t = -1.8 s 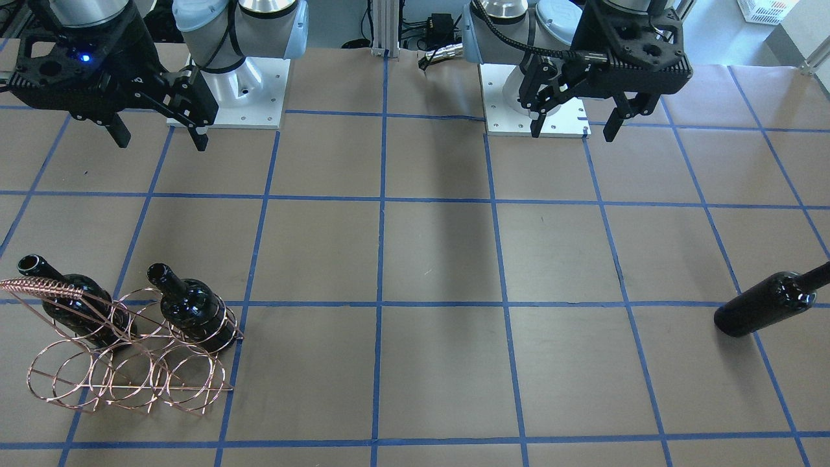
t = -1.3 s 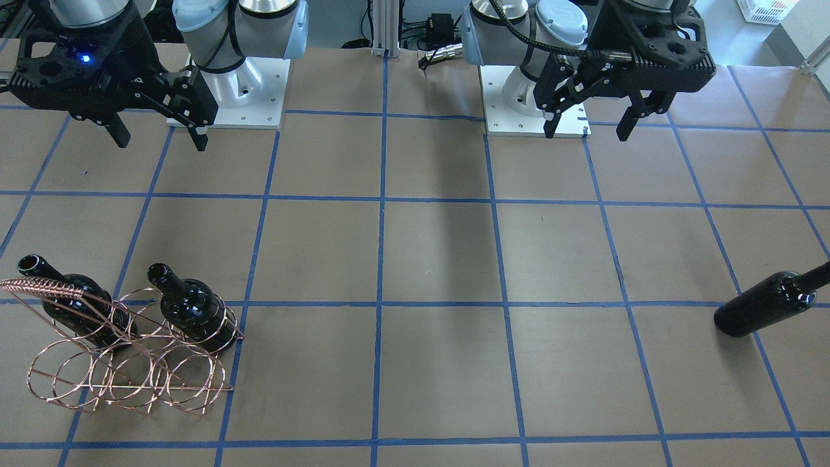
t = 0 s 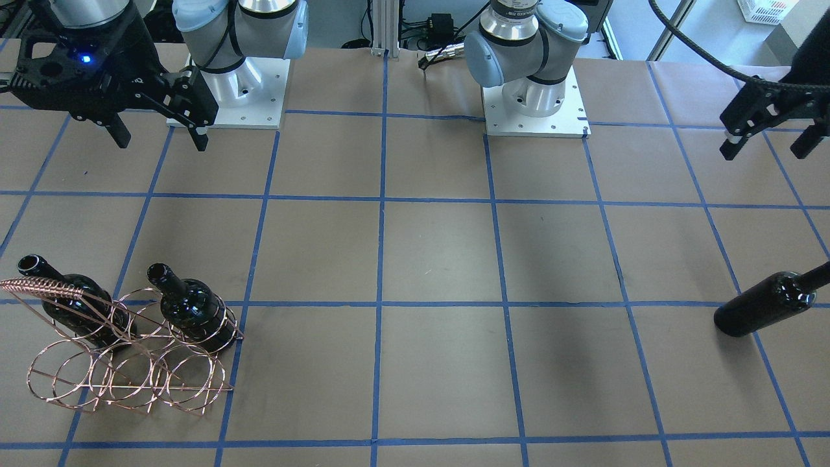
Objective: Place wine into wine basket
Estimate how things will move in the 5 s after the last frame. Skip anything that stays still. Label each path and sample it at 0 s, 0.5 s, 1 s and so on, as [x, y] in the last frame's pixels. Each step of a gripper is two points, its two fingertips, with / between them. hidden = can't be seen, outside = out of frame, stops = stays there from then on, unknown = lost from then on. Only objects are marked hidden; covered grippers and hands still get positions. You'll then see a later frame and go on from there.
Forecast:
dark wine bottle: [772, 302] [772, 302] [772, 302] [772, 302] [772, 302] [772, 302] [773, 302] [774, 301] [775, 300] [690, 280] [606, 259]
robot's left gripper: [821, 159]/[755, 160] outside/[814, 188] outside/[821, 233] outside/[809, 263] outside/[800, 271] outside/[795, 277] [824, 286]/[805, 283] [829, 284]/[810, 281] [820, 275]/[799, 272] [749, 254]/[727, 252] [641, 233]/[619, 230]

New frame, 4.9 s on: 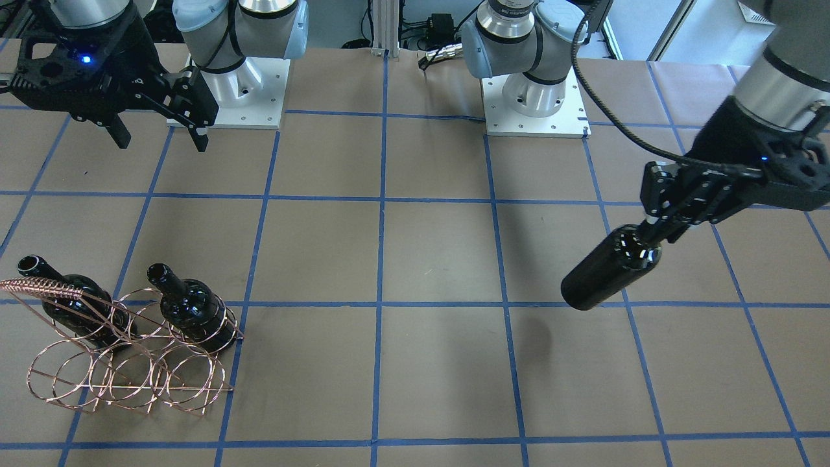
dark wine bottle: [617, 263] [567, 246] [517, 230] [466, 213] [463, 211] [462, 211] [461, 210] [460, 207] stops
robot's left gripper: [669, 237]/[647, 234] [553, 215]/[532, 211] [499, 201]/[479, 196] [486, 198]/[468, 193] [484, 200]/[467, 195] [484, 199]/[466, 194] [483, 192]/[466, 187] [482, 190]/[465, 185] [481, 189]/[464, 184] [481, 187]/[464, 183] [481, 182]/[464, 178]

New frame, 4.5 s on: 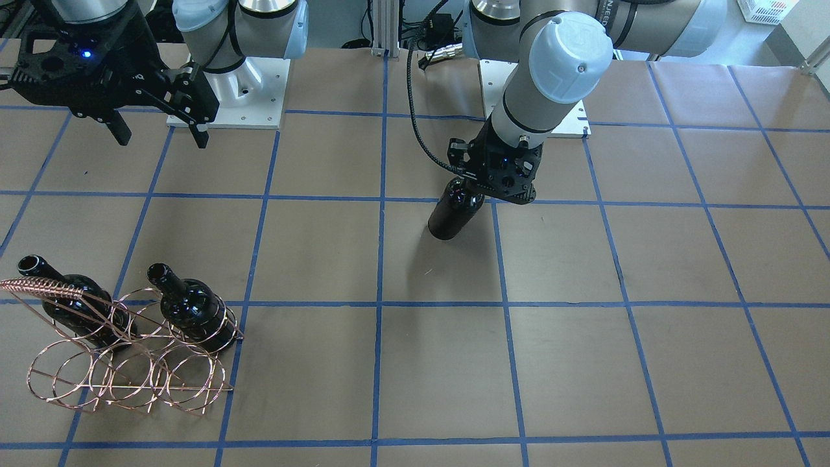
robot's left gripper: [481, 188]/[464, 183] [481, 183]/[464, 178] [481, 179]/[464, 174] [481, 178]/[464, 173] [481, 179]/[464, 175] [481, 179]/[464, 175] [480, 180]/[464, 175] [480, 180]/[463, 175] [480, 180]/[463, 175] [481, 180]/[463, 175] [492, 179]/[455, 168]

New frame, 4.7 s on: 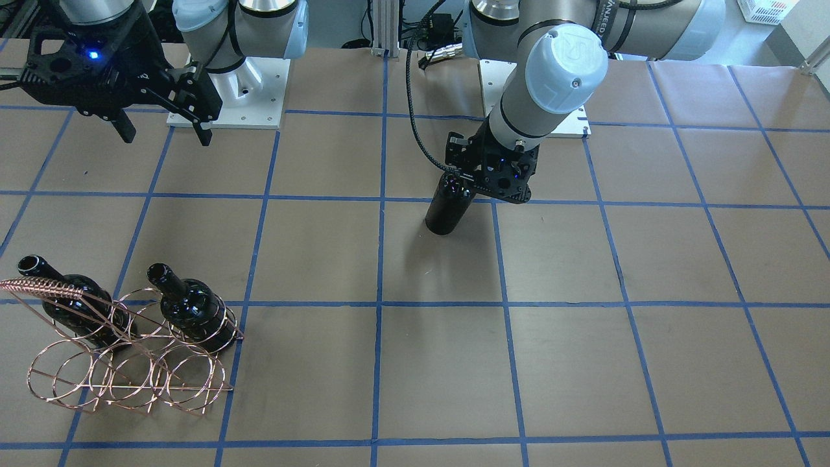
robot's left gripper: [484, 180]/[460, 174] [500, 170]/[453, 157] [541, 158]/[484, 147] [624, 160]/[561, 158] [655, 168]/[591, 169] [658, 173]/[594, 174] [656, 173]/[592, 174] [654, 173]/[591, 174] [655, 172]/[592, 174] [657, 165]/[593, 166] [660, 164]/[599, 167]
robot's right gripper: [204, 144]/[133, 140] [204, 144]/[133, 140] [204, 143]/[133, 140] [206, 136]/[134, 133] [209, 130]/[137, 126] [210, 129]/[137, 127] [266, 123]/[195, 133] [370, 131]/[304, 132] [450, 146]/[393, 137] [471, 156]/[418, 145] [475, 165]/[423, 158]

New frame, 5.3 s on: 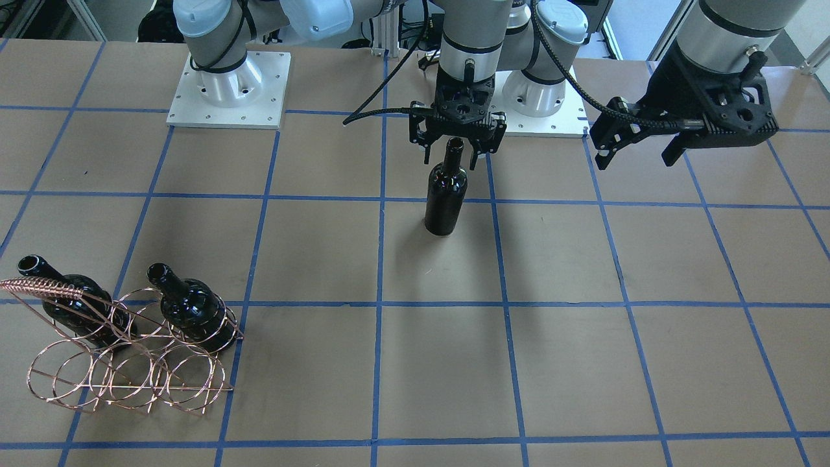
robot's right gripper: [470, 168]/[425, 161] [462, 169]/[441, 166] [455, 168]/[450, 167] [456, 165]/[453, 165] [457, 164]/[455, 163] [465, 165]/[446, 163] [469, 163]/[433, 159] [464, 159]/[436, 155] [460, 159]/[442, 156] [460, 158]/[443, 156] [464, 150]/[446, 147]

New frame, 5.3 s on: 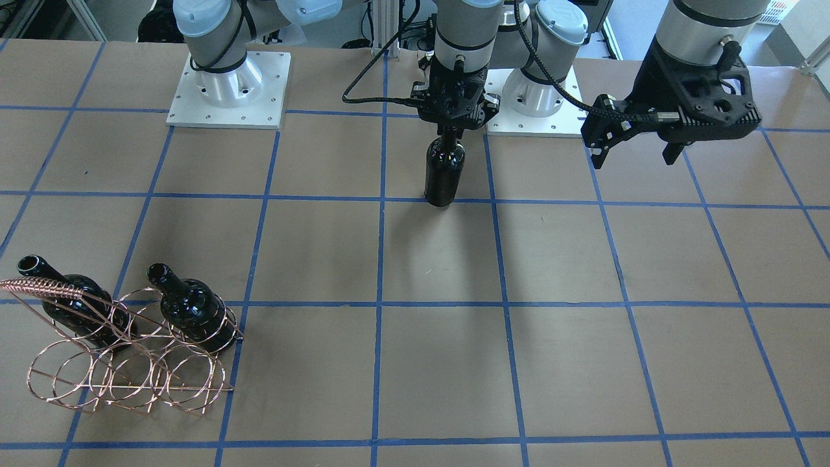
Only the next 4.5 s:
dark wine bottle: [445, 166] [423, 166] [382, 167] [299, 171] [218, 192] [137, 214] [111, 246] [108, 283] stops
robot's right gripper: [458, 137]/[440, 134] [450, 133]/[433, 130] [393, 128]/[373, 126] [304, 126]/[281, 125] [194, 135]/[167, 133] [100, 151]/[71, 148] [65, 205]/[35, 203] [66, 242]/[36, 240] [67, 247]/[37, 245] [76, 251]/[47, 249]

